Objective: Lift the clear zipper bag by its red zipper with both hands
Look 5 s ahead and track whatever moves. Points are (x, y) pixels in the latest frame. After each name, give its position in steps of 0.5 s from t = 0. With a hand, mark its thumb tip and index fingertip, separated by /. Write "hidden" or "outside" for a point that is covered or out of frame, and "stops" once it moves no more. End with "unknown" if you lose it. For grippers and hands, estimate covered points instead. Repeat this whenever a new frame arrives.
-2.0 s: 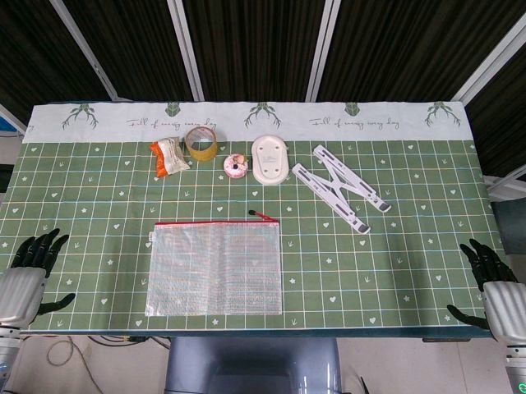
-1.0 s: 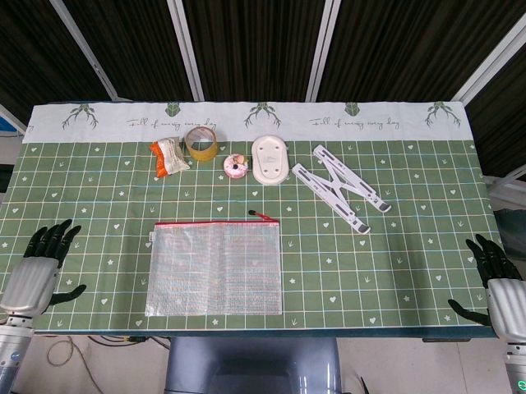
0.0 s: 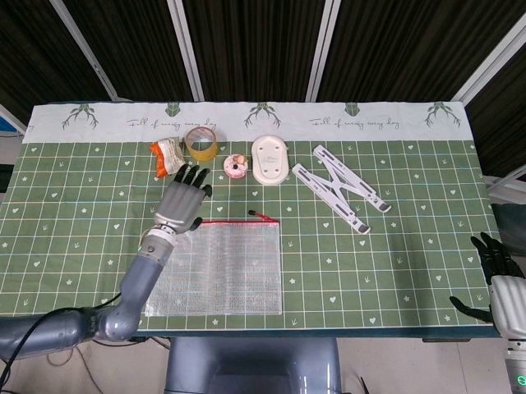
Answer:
clear mesh bag with red zipper: (215, 268) (215, 268) (215, 268) (215, 268) (215, 268) (215, 268) (215, 268) (219, 266) (238, 259) (246, 256) (254, 254)
left robot hand: (201, 219)/(210, 194) (229, 209)/(236, 197) (250, 213)/(255, 205) (256, 215)/(260, 209) (257, 215)/(261, 211) (256, 215)/(259, 212) (262, 213)/(265, 209) (278, 208)/(281, 204) (294, 208)/(298, 203) (302, 208)/(306, 203) (307, 207)/(311, 202)
right robot hand: (450, 298)/(471, 237) (450, 298)/(473, 237) (451, 297)/(473, 236) (452, 297)/(475, 237) (452, 297)/(476, 237) (451, 297)/(475, 237) (450, 298)/(473, 238) (437, 294)/(459, 237) (405, 268)/(417, 231) (353, 241)/(362, 211) (321, 235)/(325, 216)

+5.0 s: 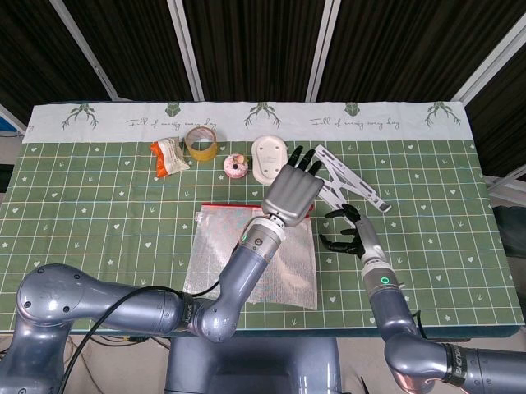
clear mesh bag with red zipper: (254, 254) (256, 252) (256, 252) (256, 253) (256, 253) (257, 251) (266, 248) (277, 247) (284, 237) (282, 220) (282, 211)
left robot hand: (307, 207)/(311, 202) (308, 205)/(312, 200) (307, 205)/(311, 200) (306, 205)/(310, 200) (305, 205)/(309, 200) (295, 205)/(299, 200) (277, 200)/(281, 195) (272, 201)/(276, 196) (258, 196)/(261, 192) (231, 187)/(233, 182) (204, 185)/(206, 180)
right robot hand: (321, 235)/(325, 216) (308, 231)/(312, 218) (301, 227)/(308, 215) (300, 222)/(305, 216) (302, 220)/(307, 216) (304, 218)/(308, 213) (305, 210)/(308, 206) (305, 202)/(309, 197) (316, 190)/(320, 185) (332, 181)/(338, 176) (348, 179)/(354, 174)

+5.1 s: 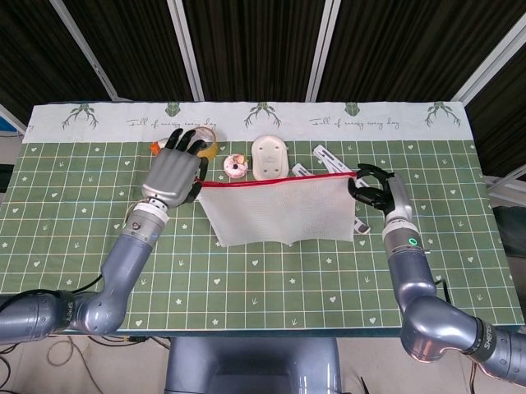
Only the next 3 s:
left robot hand: (199, 185)/(201, 180) (178, 182)/(180, 177) (176, 186)/(178, 181) (177, 194)/(182, 178) (169, 217)/(182, 157) (142, 244)/(152, 184) (94, 286)/(94, 226)
right robot hand: (351, 179)/(357, 174) (362, 178)/(368, 174) (361, 180)/(366, 175) (351, 186)/(363, 172) (342, 217)/(375, 166) (376, 246)/(400, 186) (428, 282)/(441, 218)

